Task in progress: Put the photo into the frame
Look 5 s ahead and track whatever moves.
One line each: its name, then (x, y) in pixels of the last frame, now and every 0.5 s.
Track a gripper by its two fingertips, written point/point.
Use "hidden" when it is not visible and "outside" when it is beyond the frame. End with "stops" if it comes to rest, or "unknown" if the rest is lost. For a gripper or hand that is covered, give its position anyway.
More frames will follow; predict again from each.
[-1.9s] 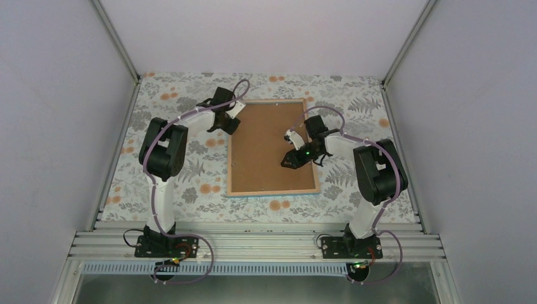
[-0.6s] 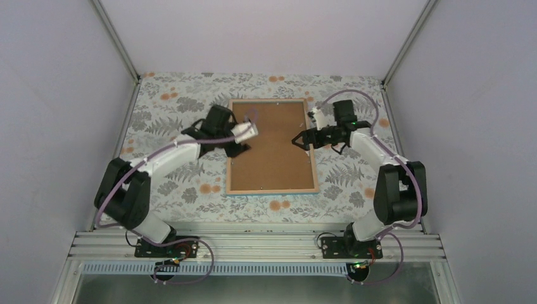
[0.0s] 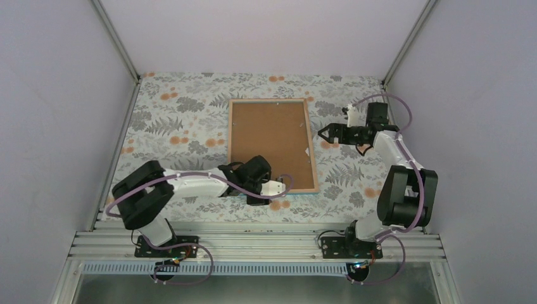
robot's left gripper: (271, 186)/(270, 201) (277, 187)/(277, 194) (276, 190)/(276, 195) (276, 189)/(276, 194) (275, 188)/(275, 193) stops
robot's right gripper: (319, 133)/(335, 135) (322, 137)/(337, 142) (307, 120)/(326, 122) (301, 124)/(317, 125) (302, 125)/(314, 125) (298, 120)/(315, 120) (303, 124)/(309, 124) (303, 124)/(309, 124) (297, 121)/(315, 122) (308, 138)/(319, 147) (297, 138)/(301, 149)

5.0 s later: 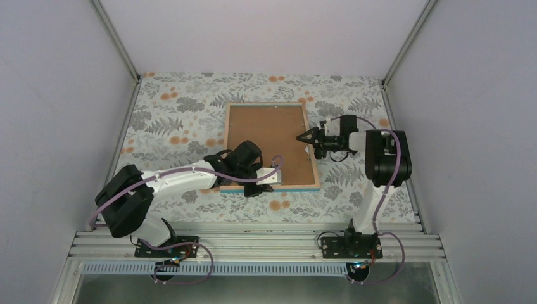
blue-edged wooden picture frame with photo: (268, 145) (282, 117) (296, 89) (290, 93) (263, 134) (261, 142) (260, 147) (259, 151) (259, 151) (261, 149) (262, 148)
robot's left gripper: (272, 186)/(273, 189) (271, 180)/(271, 184) (261, 115)/(267, 145) (186, 63)/(212, 80) (134, 46)/(165, 51) (142, 62)/(170, 64) (153, 80)/(178, 84) (202, 120)/(219, 138) (228, 165)/(234, 190) (225, 165)/(230, 190) (210, 153)/(220, 176)
robot's right gripper: (297, 138)/(301, 149) (299, 132)/(300, 135) (310, 102)/(312, 104) (314, 73)/(318, 70) (265, 137)/(266, 132) (261, 167)/(261, 150) (255, 189)/(252, 162) (274, 123)/(284, 104) (274, 112)/(286, 102) (272, 117)/(283, 110) (287, 125)/(297, 121)

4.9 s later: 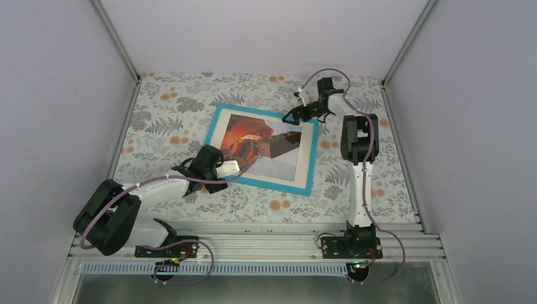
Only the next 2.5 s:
robot's left gripper: (214, 156)/(223, 180) (199, 134)/(214, 153) (203, 128)/(218, 146) (202, 126)/(219, 143) (196, 89)/(217, 106) (159, 92)/(185, 101)
robot's right gripper: (283, 121)/(293, 116) (298, 150)/(307, 146) (301, 167)/(309, 162) (301, 172)/(309, 166) (307, 156)/(316, 149) (332, 122)/(347, 114)

